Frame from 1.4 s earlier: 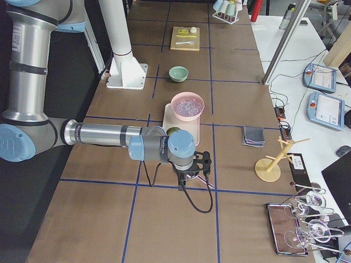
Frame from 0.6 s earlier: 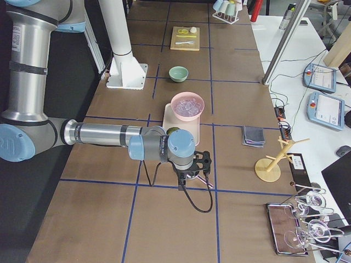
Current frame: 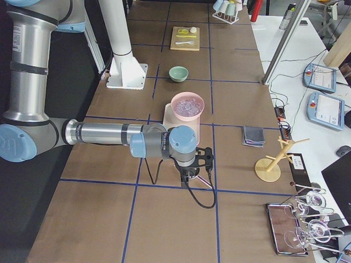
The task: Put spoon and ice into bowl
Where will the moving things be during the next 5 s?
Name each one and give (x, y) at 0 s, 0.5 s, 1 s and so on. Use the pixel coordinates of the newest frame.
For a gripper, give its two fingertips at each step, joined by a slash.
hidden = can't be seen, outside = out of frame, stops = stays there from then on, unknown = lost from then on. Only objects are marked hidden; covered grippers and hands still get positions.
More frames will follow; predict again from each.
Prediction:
robot's left gripper: outside outside/(201, 1) (198, 5)/(199, 10) (194, 20)/(195, 25) (190, 33)/(192, 38) (186, 38)/(188, 43) (184, 40)/(186, 45) (184, 41)/(185, 45) (184, 42)/(185, 44) (184, 41)/(184, 42) (184, 40)/(184, 41)
robot's right gripper: (186, 163)/(185, 182) (189, 160)/(189, 179) (190, 156)/(191, 176) (190, 152)/(191, 171) (194, 148)/(194, 167) (198, 137)/(198, 155) (198, 132)/(198, 150) (198, 132)/(198, 150) (198, 132)/(197, 150) (198, 131)/(197, 150) (198, 126)/(197, 144)

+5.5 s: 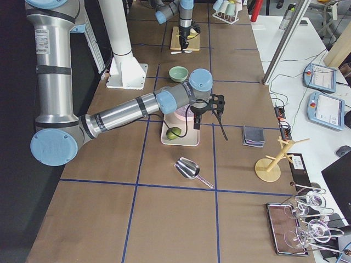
white plastic spoon: (182, 52) (178, 62) (175, 71) hidden hidden hidden hidden hidden hidden hidden hidden
robot's left gripper: (181, 53)/(182, 53) (174, 65)/(175, 66) (175, 72)/(176, 73) (173, 65)/(176, 69) (178, 50)/(181, 55) (182, 32)/(185, 38) (184, 23)/(186, 28) (183, 20)/(185, 26) stops
robot's right gripper: (199, 111)/(197, 127) (200, 100)/(198, 115) (201, 95)/(199, 110) (201, 92)/(199, 107) (200, 90)/(198, 104) (194, 92)/(192, 104) (187, 95)/(188, 106) (186, 99)/(189, 109) (186, 102)/(189, 111) stops

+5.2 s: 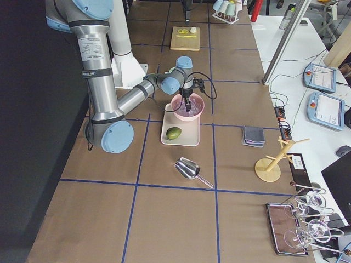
clear ice cube: (188, 110) (188, 109) (189, 101) (188, 88) (186, 77) (184, 72) (182, 66) (183, 69) (183, 70) hidden hidden
robot's left gripper: (184, 19)/(186, 25) (184, 19)/(186, 25) (184, 19)/(186, 25) (186, 15)/(187, 22) (191, 10)/(190, 17) (196, 8)/(196, 14) (198, 7)/(199, 14) (199, 2)/(199, 10) outside/(197, 3) outside outside
robot's right gripper: (186, 103)/(188, 111) (187, 105)/(188, 110) (188, 101)/(188, 104) (188, 86)/(189, 89) (186, 74)/(186, 77) (184, 66)/(184, 69) (182, 64)/(182, 67) (182, 60)/(182, 68) (184, 63)/(185, 72) (193, 71)/(195, 82) (201, 100)/(205, 112)

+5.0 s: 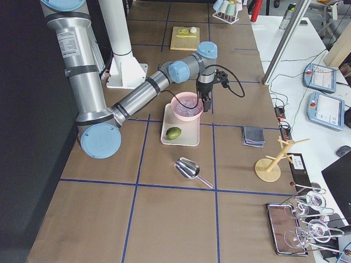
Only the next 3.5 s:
robot's right gripper: (201, 98)/(205, 110) (206, 130)/(211, 145) (203, 161)/(206, 181) (199, 172)/(201, 192) (201, 176)/(203, 197) stops

